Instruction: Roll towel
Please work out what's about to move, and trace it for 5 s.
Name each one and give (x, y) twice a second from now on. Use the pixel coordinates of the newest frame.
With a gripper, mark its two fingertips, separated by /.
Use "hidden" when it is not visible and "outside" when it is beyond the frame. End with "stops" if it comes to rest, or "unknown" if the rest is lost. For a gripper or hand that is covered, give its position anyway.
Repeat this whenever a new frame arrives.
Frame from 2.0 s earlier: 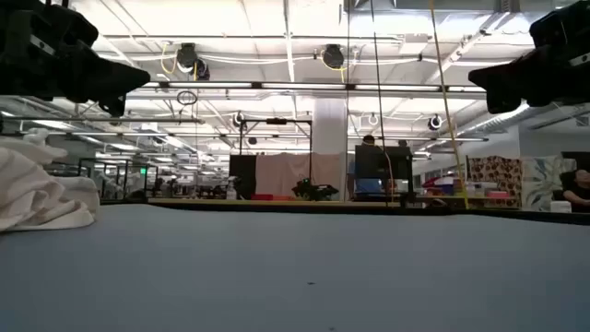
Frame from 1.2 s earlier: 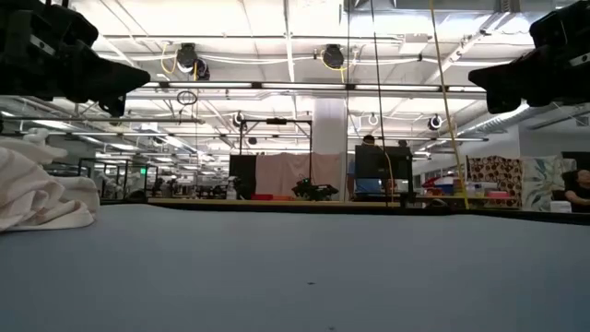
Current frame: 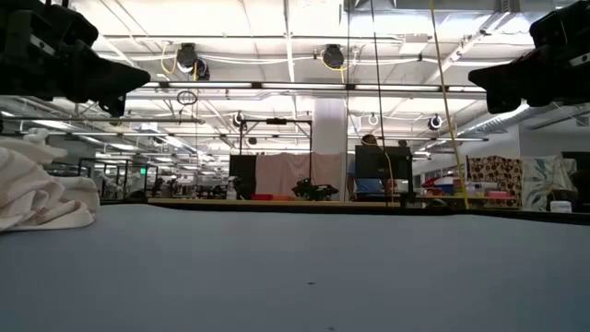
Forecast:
robot's left gripper: (148, 80)/(146, 78) (148, 80)/(146, 78) (148, 80)/(146, 78) (148, 80)/(146, 78) (148, 80)/(146, 78) (148, 80)/(146, 78) (149, 79)/(147, 77) (149, 37)/(147, 34) outside (142, 107)/(142, 105) (88, 149)/(89, 143)
robot's right gripper: (467, 79)/(467, 79) (467, 79)/(467, 79) (468, 79)/(468, 79) (467, 79)/(467, 79) (468, 79)/(468, 79) (470, 39)/(470, 39) outside outside (318, 97)/(318, 97) (289, 181)/(289, 181) (284, 179)/(284, 179)

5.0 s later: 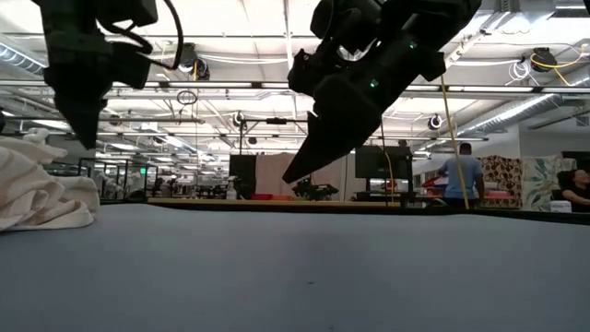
white towel with red stripes: (39, 190) (39, 190) (39, 189) (41, 172) (70, 136) (104, 149) (139, 161) (164, 170) (156, 169) (149, 168) (144, 167)
robot's left gripper: (88, 149)/(89, 143) (62, 148)/(54, 138) (32, 164)/(27, 162) (124, 115)/(124, 114) (213, 3)/(213, 3) outside outside outside outside outside outside
robot's right gripper: (284, 179)/(284, 179) (271, 172)/(271, 172) (259, 172)/(259, 172) (235, 135)/(235, 135) (237, 81)/(237, 81) (255, 142)/(258, 144) (293, 181)/(294, 181) (234, 187)/(257, 189) (295, 119)/(295, 119) (261, 160)/(274, 175) (215, 122)/(215, 124)

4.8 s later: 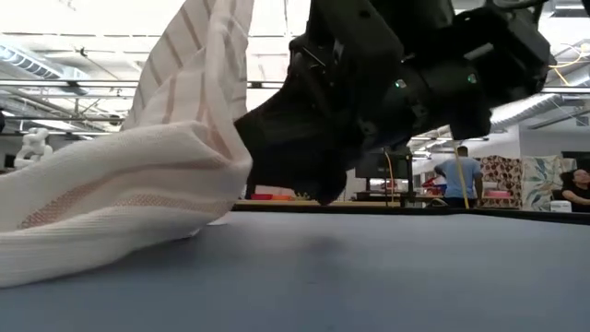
white towel with red stripes: (144, 168) (145, 167) (144, 165) (158, 155) (259, 129) (360, 102) (358, 103) (331, 110) (302, 123) (287, 134) (274, 152)
robot's right gripper: (210, 146)/(219, 170) (236, 90)/(236, 95) (229, 119)/(228, 157) (207, 95)/(207, 99) (376, 27)/(376, 27) outside outside outside outside outside outside

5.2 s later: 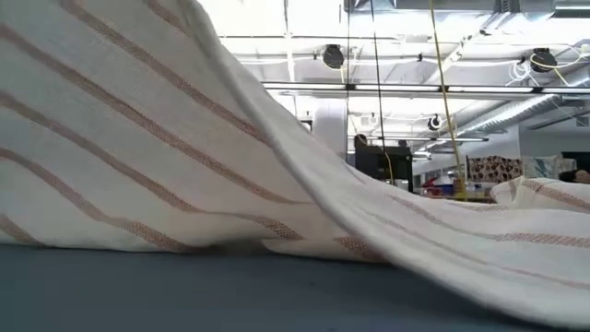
white towel with red stripes: (254, 173) (251, 173) (247, 179) (227, 175) (207, 171) (199, 169) (202, 182) (201, 183) (199, 177) (205, 177) (207, 175)
robot's left gripper: outside outside outside outside (164, 10)/(162, 8) outside (131, 45)/(129, 44) (139, 55)/(137, 53) (117, 23)/(114, 21) (67, 5)/(62, 3) (79, 5)/(74, 3)
robot's right gripper: outside (458, 147)/(457, 154) (461, 232)/(465, 233) (431, 229)/(434, 230) (413, 221)/(417, 220) (417, 212)/(423, 211) (486, 194)/(490, 195) (524, 205)/(529, 198) (525, 233)/(526, 228) (536, 216)/(536, 216) outside

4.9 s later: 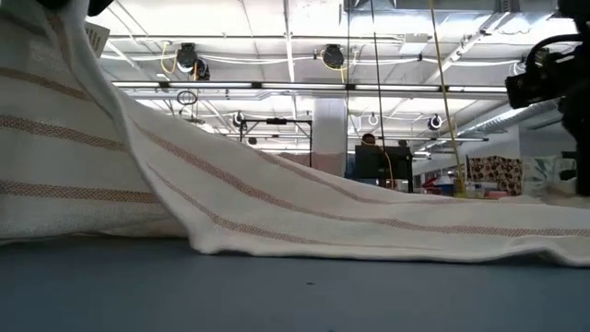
white towel with red stripes: (207, 175) (207, 175) (221, 186) (226, 188) (216, 182) (210, 179) (213, 180) (226, 188) (245, 190) (242, 187) (240, 190)
robot's left gripper: (79, 5)/(74, 2) (79, 5)/(75, 2) outside outside outside outside outside (74, 21)/(71, 19) (19, 81)/(15, 80) outside outside
robot's right gripper: outside outside outside outside outside (493, 19)/(474, 50) outside (540, 164)/(526, 170) (449, 62)/(447, 92) outside/(588, 171) outside

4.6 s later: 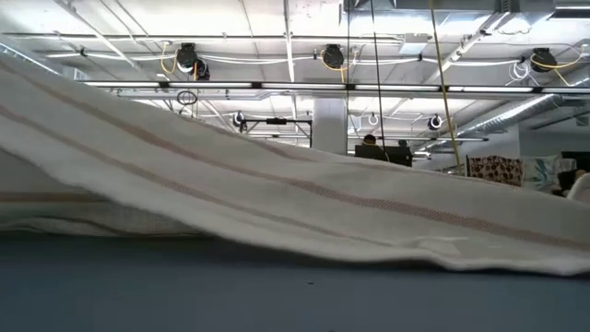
white towel with red stripes: (240, 186) (240, 191) (241, 196) (242, 199) (244, 199) (243, 198) (264, 166) (286, 131) (244, 168) (235, 177) (235, 163)

